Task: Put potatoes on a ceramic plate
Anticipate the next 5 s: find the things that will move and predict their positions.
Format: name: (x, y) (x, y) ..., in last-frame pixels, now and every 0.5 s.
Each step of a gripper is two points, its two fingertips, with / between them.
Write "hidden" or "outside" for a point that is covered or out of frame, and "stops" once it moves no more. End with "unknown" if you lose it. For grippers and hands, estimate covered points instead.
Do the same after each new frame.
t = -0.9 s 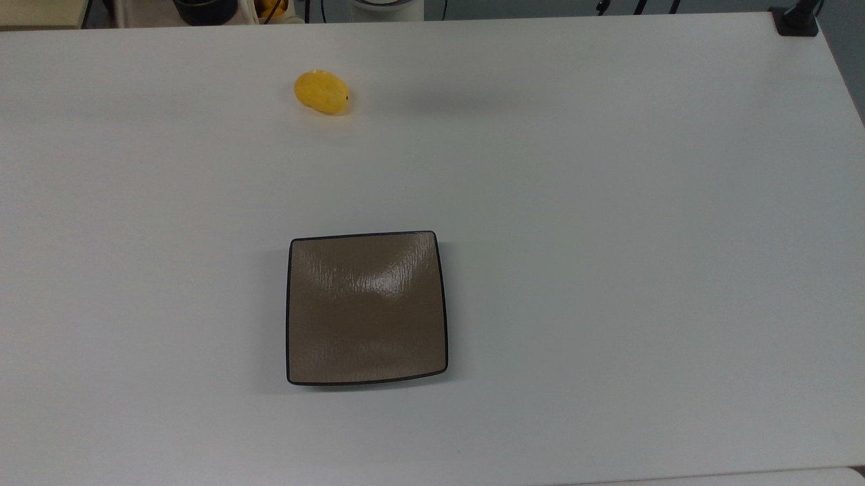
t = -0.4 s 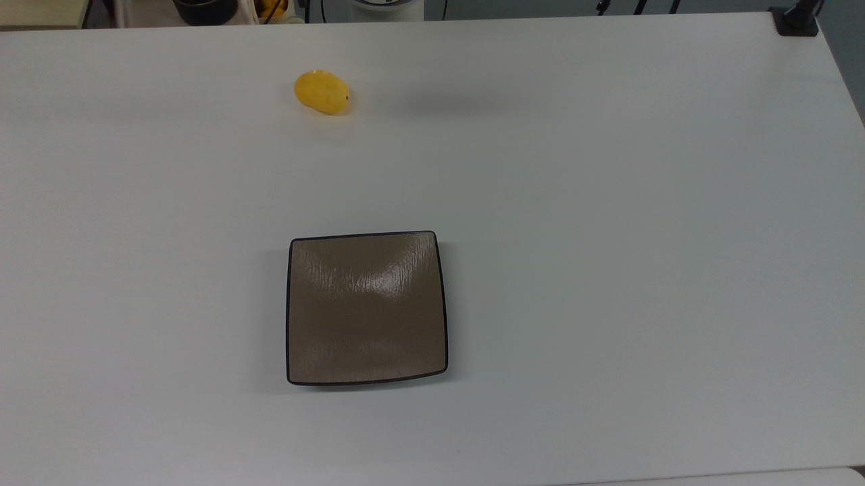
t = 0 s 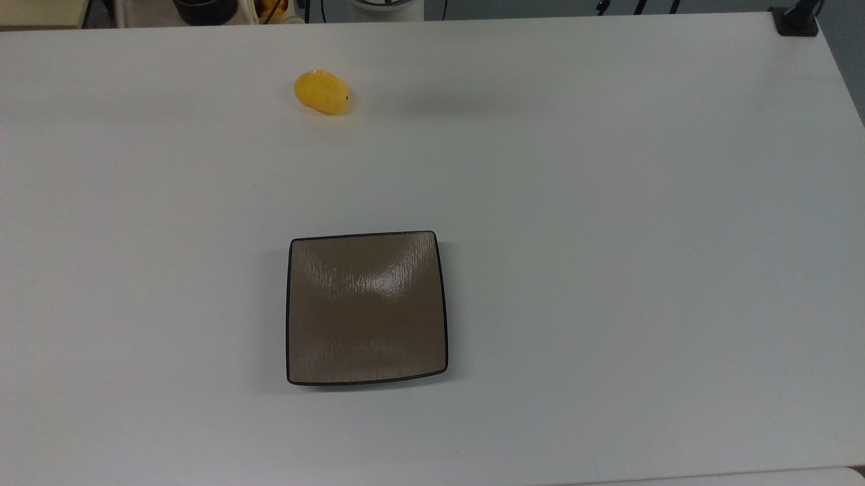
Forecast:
gripper: (304, 4)/outside (304, 4)/outside (304, 4)/outside (307, 20)/(381, 2) outside (288, 10)/outside (299, 37)/outside (290, 79)/(332, 45) (299, 98)/(338, 66) (304, 103)/(341, 71) (310, 102)/(333, 81)

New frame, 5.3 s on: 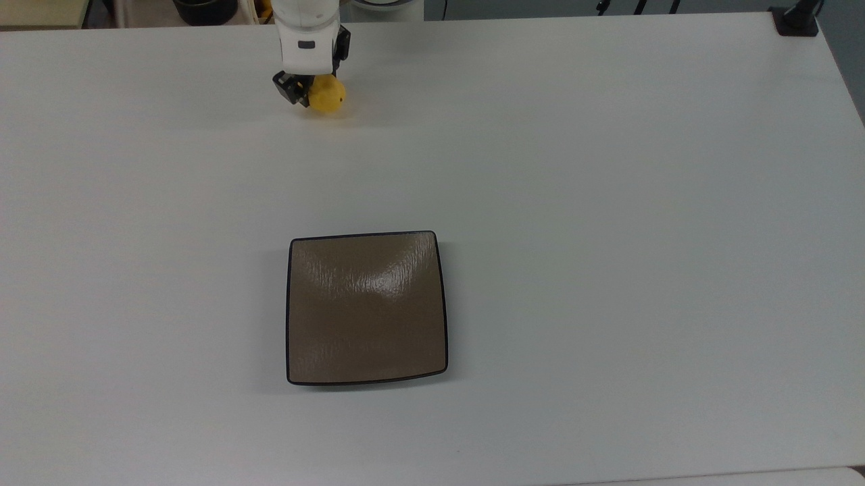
yellow potato: (320, 90) (289, 34) (295, 3) (338, 42) (359, 173) (370, 260) (377, 289) (381, 306) (379, 312) stops
gripper: (306, 102)/(330, 80) (269, 48)/(300, 26) outside (314, 56)/(363, 53) (333, 182)/(384, 184) (348, 263)/(395, 265) (357, 297)/(400, 298) (359, 302)/(421, 304) (347, 256)/(417, 259) (326, 74)/(403, 79) outside

